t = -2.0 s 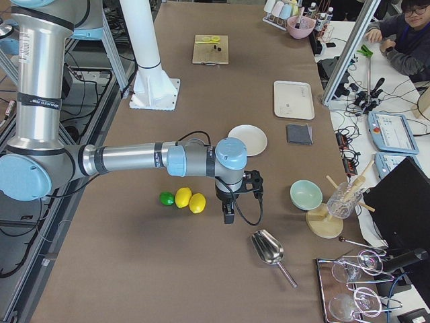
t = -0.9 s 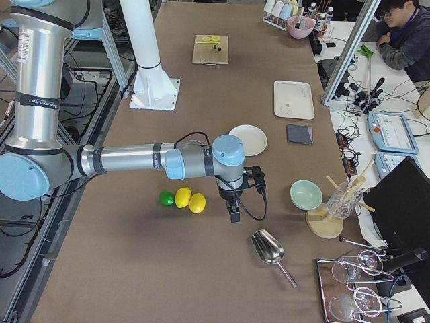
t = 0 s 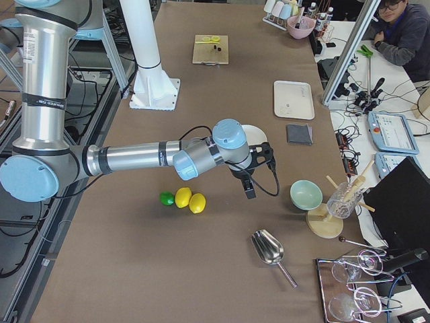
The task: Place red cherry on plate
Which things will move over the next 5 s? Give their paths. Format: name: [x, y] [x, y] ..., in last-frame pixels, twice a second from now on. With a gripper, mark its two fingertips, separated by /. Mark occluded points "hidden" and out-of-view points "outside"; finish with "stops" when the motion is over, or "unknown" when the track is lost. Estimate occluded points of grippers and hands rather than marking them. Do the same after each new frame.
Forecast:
round white plate: [247, 141] [247, 141] [247, 141] [247, 141] [242, 133] [240, 110] [237, 87] [236, 88] stops
robot's left gripper: outside outside outside outside outside outside outside outside outside [244, 14]/[242, 19] [230, 27]/[227, 34]
robot's right gripper: [246, 174]/[252, 195] [245, 157]/[247, 176] [243, 152]/[243, 168] [242, 147]/[241, 158] [242, 148]/[242, 149] [242, 124]/[242, 125] [235, 100]/[235, 101] [232, 95]/[231, 97] [244, 91]/[241, 103] [255, 107]/[255, 122] [257, 138]/[261, 156]

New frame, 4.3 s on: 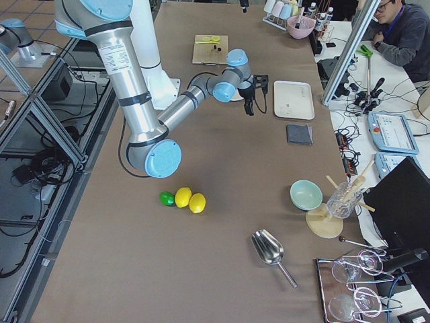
pair of dark red cherries: [217, 48] [217, 48] [217, 48] [217, 48] [217, 48] [217, 48] [218, 49] [223, 59] [229, 72] [231, 79] [228, 83]
robot's left gripper: [247, 7]/[245, 13] [234, 24]/[231, 31] [223, 35]/[219, 42] [217, 43]/[215, 46] [216, 46]/[214, 49] [215, 48]/[214, 49] [215, 47]/[214, 47] [219, 54]/[219, 55] [227, 69]/[227, 69] [229, 79]/[229, 80] [231, 73]/[231, 77]
robot's right gripper: [252, 99]/[251, 113] [258, 128]/[261, 145] [256, 149]/[261, 167] [256, 151]/[261, 169] [255, 151]/[261, 169] [255, 151]/[260, 169] [255, 151]/[260, 169] [254, 153]/[259, 171] [254, 153]/[259, 172] [252, 160]/[257, 179] [241, 179]/[245, 198]

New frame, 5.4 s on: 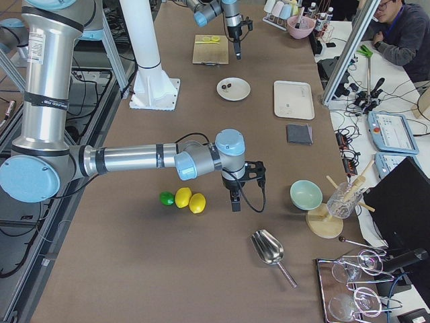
robot's left gripper: [241, 47]/[240, 53] [257, 3]/[253, 11] outside outside outside stops
robot's right gripper: [235, 191]/[236, 212] [230, 206]/[231, 227] [225, 209]/[228, 233] [222, 212]/[224, 237] [222, 212]/[225, 237] [222, 212]/[225, 237] [222, 211]/[225, 236] [223, 211]/[225, 236] [219, 212]/[221, 237] [214, 213]/[215, 238] [216, 210]/[218, 234]

